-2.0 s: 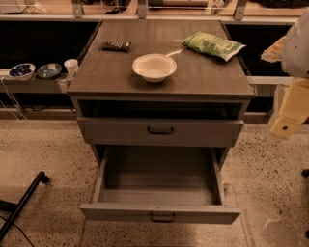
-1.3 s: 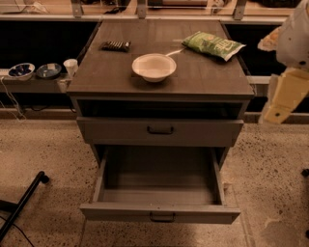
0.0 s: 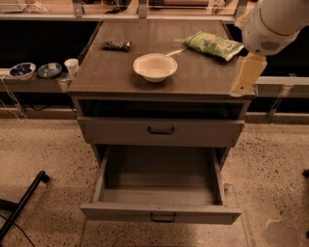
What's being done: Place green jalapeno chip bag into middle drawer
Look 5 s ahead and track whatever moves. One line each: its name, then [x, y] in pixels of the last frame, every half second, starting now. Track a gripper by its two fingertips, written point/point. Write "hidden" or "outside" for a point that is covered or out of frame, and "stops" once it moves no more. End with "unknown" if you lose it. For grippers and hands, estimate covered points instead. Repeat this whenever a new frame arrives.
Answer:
green jalapeno chip bag: [213, 46] [213, 46] [213, 46] [213, 46] [213, 46] [213, 46] [213, 46] [213, 45] [212, 43] [211, 42] [213, 37]
robot gripper: [236, 95]/[235, 24] [229, 78]/[235, 16] [227, 72]/[235, 14] [220, 62]/[229, 11] [211, 44]/[219, 12] [210, 49]/[216, 22] [208, 55]/[212, 32] [209, 56]/[213, 35] [211, 52]/[214, 36] [213, 48]/[215, 38] [219, 33]/[220, 27]

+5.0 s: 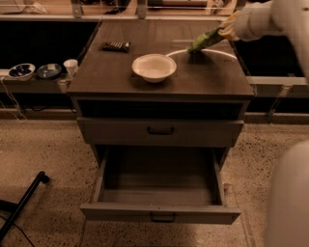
green jalapeno chip bag: [213, 37] [225, 43] [222, 65] [215, 86] [215, 94] [225, 157] [218, 175] [216, 166] [206, 157] [198, 154] [195, 155]
robot gripper: [219, 33]/[220, 27] [236, 26]/[236, 19] [230, 61]/[231, 54] [220, 97]/[220, 90] [221, 108]/[221, 102] [224, 147]/[224, 141] [225, 162]/[224, 156] [221, 153]/[221, 148] [213, 149]/[214, 144] [205, 146]/[207, 141] [201, 148]/[203, 143]

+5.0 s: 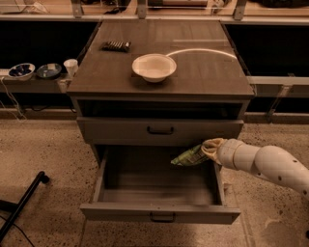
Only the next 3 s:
green jalapeno chip bag: [195, 155] [190, 158] [184, 160] [182, 165] [184, 175] [187, 186] [187, 190]
robot gripper: [201, 148]/[203, 143] [196, 150]/[198, 146] [190, 153]/[193, 149] [185, 158]/[192, 149] [181, 165]/[198, 145] [177, 173]/[205, 142] [176, 176]/[208, 140]

